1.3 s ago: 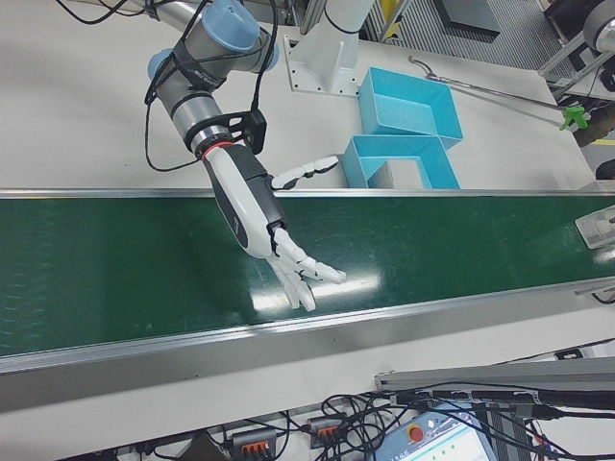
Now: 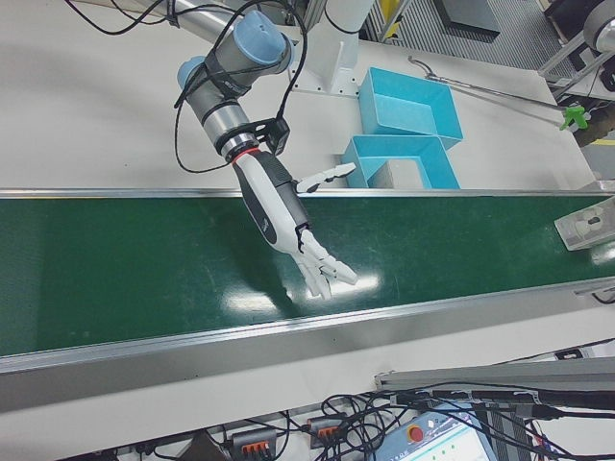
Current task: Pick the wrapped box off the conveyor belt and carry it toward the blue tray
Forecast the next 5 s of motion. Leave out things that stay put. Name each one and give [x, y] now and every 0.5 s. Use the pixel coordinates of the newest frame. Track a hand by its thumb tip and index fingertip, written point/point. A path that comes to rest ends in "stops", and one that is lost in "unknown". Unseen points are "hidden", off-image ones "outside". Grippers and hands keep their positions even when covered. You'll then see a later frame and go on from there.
plastic-wrapped white box: [594, 224] [587, 223] [580, 222] [570, 222] [560, 223] [550, 223] [539, 223] [528, 223] [517, 224] [507, 225] [490, 225]
white five-fingered robot hand: [355, 166]/[357, 279] [361, 164]/[365, 275] [368, 163]/[374, 270] [370, 164]/[381, 264] [371, 165]/[387, 257] [368, 164]/[385, 261] [368, 163]/[385, 271] [384, 168]/[403, 270] [393, 173]/[412, 270] [391, 174]/[408, 269] [390, 175]/[407, 268]

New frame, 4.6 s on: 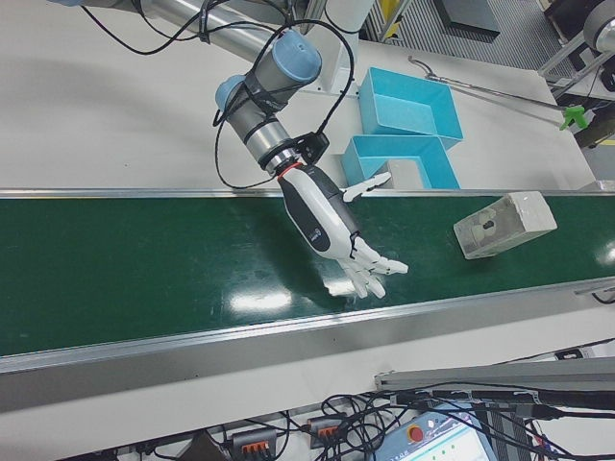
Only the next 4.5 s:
plastic-wrapped white box: [504, 225] [486, 225] [471, 226] [461, 226] [457, 225] [453, 224] [454, 196] [459, 150] [463, 104] [446, 145]
white five-fingered robot hand: [390, 175]/[407, 269] [390, 175]/[407, 268] [389, 176]/[406, 267] [391, 179]/[409, 266] [408, 188]/[432, 263] [425, 198]/[455, 259] [436, 174]/[465, 231] [442, 127]/[465, 186] [448, 81]/[466, 141] [425, 81]/[447, 144]

